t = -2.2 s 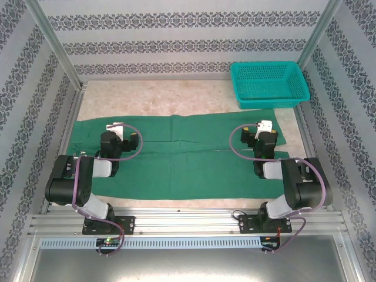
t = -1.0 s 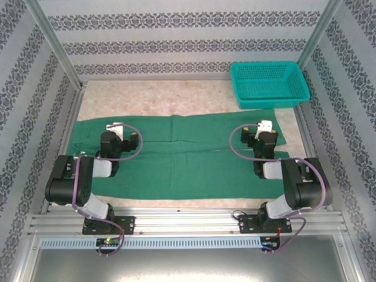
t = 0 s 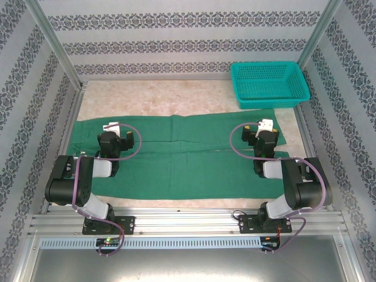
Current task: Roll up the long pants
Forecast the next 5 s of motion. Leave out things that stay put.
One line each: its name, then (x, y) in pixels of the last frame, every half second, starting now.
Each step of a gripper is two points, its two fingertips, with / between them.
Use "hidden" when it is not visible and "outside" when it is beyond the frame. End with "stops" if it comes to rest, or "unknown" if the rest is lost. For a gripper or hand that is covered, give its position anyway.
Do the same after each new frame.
robot's left gripper: (107, 134)/(128, 133) (104, 123)/(125, 121) (110, 120)/(130, 118) (80, 108)/(99, 99) (72, 138)/(85, 123) (72, 126)/(85, 113) (74, 130)/(88, 118) (76, 131)/(88, 122) (81, 128)/(82, 128) (83, 135)/(83, 135) (87, 132)/(87, 131)
robot's right gripper: (249, 127)/(269, 130) (248, 127)/(269, 130) (250, 102)/(272, 104) (259, 111)/(279, 117) (270, 115)/(286, 127) (269, 115)/(284, 127) (268, 114)/(283, 126) (268, 113)/(283, 126) (268, 112)/(283, 125) (272, 118)/(281, 125) (271, 125)/(282, 131)

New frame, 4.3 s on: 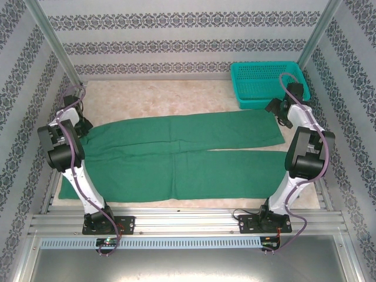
green long pants: (176, 159) (177, 159) (177, 159) (178, 153) (178, 147) (180, 147) (183, 156) (187, 164) stops
robot's left gripper: (82, 135)/(82, 135) (85, 132)/(85, 132) (87, 131)/(88, 131) (88, 130)/(88, 130) (85, 117)/(85, 117) (77, 99)/(77, 99) (66, 119)/(66, 119) (63, 150)/(67, 142) (65, 132)/(70, 123) (109, 135)/(111, 134) (115, 151)/(123, 147)
robot's right gripper: (271, 110)/(286, 121) (270, 127)/(280, 133) (274, 123)/(286, 129) (277, 126)/(277, 126) (285, 116)/(286, 116) (286, 112)/(286, 112) (301, 120)/(301, 120) (304, 147)/(304, 148) (291, 135)/(301, 146) (232, 137)/(232, 137) (217, 148)/(217, 148)

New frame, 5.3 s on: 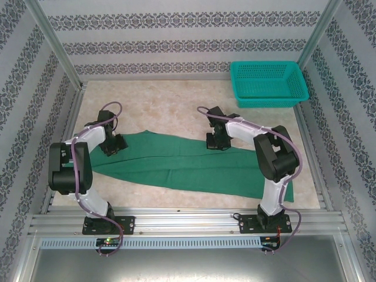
green long pants: (184, 164) (176, 163) (168, 161) (165, 160) stops
robot's left gripper: (115, 152)/(124, 148) (115, 145)/(124, 141) (105, 147)/(110, 142) (107, 134)/(116, 126) (110, 138)/(119, 131) (113, 139)/(122, 132) (114, 138)/(123, 132) (111, 135)/(121, 129) (113, 140)/(122, 134) (115, 133)/(124, 127) (118, 135)/(128, 129)
robot's right gripper: (214, 148)/(214, 148) (210, 127)/(210, 127) (215, 126)/(215, 126) (245, 133)/(260, 140) (272, 136)/(287, 145) (273, 143)/(276, 145) (281, 118)/(282, 118) (275, 147)/(276, 148) (258, 153)/(268, 159) (236, 159)/(237, 159) (248, 166)/(256, 172)

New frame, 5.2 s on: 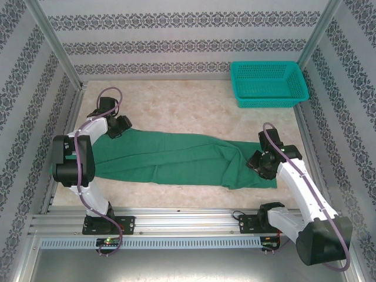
green long pants: (164, 160) (164, 160) (166, 160) (168, 160) (170, 160) (170, 160) (170, 160) (170, 160) (170, 160) (170, 164) (170, 165)
robot's left gripper: (119, 132)/(128, 126) (122, 134)/(131, 128) (123, 132)/(132, 127) (122, 131)/(131, 126) (102, 144)/(113, 135) (139, 146)/(152, 144) (139, 148)/(152, 147) (139, 150)/(151, 148) (138, 150)/(150, 149) (136, 150)/(148, 148) (135, 145)/(147, 143)
robot's right gripper: (251, 166)/(259, 172) (251, 174)/(260, 180) (262, 167)/(263, 168) (278, 147)/(284, 151) (251, 150)/(266, 156) (216, 156)/(232, 155) (205, 157)/(219, 154) (199, 162)/(212, 157) (209, 158)/(209, 158) (209, 187)/(210, 186) (214, 171)/(228, 169)

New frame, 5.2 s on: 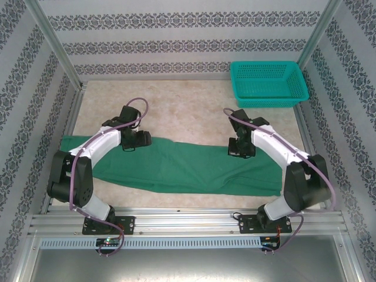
green long pants: (170, 166) (169, 159) (168, 150) (167, 149) (167, 148) (167, 146) (168, 146) (167, 146) (170, 146) (190, 147) (164, 146)
robot's left gripper: (135, 144)/(147, 142) (131, 147)/(144, 145) (128, 145)/(141, 141) (103, 153)/(115, 145) (102, 154)/(113, 146) (102, 152)/(111, 143) (100, 153)/(110, 143) (103, 156)/(112, 146) (106, 151)/(114, 142) (111, 148)/(120, 140) (115, 148)/(124, 140)
robot's right gripper: (237, 156)/(237, 156) (232, 161)/(232, 161) (231, 137)/(231, 137) (275, 137)/(283, 143) (272, 151)/(275, 154) (284, 155)/(285, 156) (279, 150)/(291, 163) (272, 156)/(281, 165) (274, 150)/(274, 150) (291, 150)/(291, 151) (193, 125)/(193, 125)

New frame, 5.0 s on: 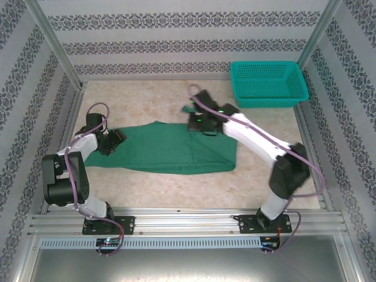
green long pants: (164, 146) (155, 148) (158, 147) (164, 146) (164, 146) (164, 146) (161, 145) (151, 145) (149, 146) (156, 148) (167, 150)
robot's left gripper: (115, 148)/(124, 140) (117, 149)/(127, 141) (133, 142)/(143, 136) (136, 138)/(148, 133) (143, 144)/(154, 140) (155, 144)/(158, 143) (147, 130)/(147, 130) (97, 130)/(102, 128) (103, 138)/(112, 133) (134, 140)/(138, 138) (170, 127)/(174, 126)
robot's right gripper: (194, 125)/(195, 125) (135, 147)/(154, 144) (172, 136)/(191, 139) (177, 140)/(196, 143) (177, 139)/(196, 142) (179, 140)/(198, 144) (187, 135)/(206, 141) (191, 130)/(210, 137) (189, 138)/(207, 143) (204, 144)/(205, 144) (193, 185)/(195, 185)

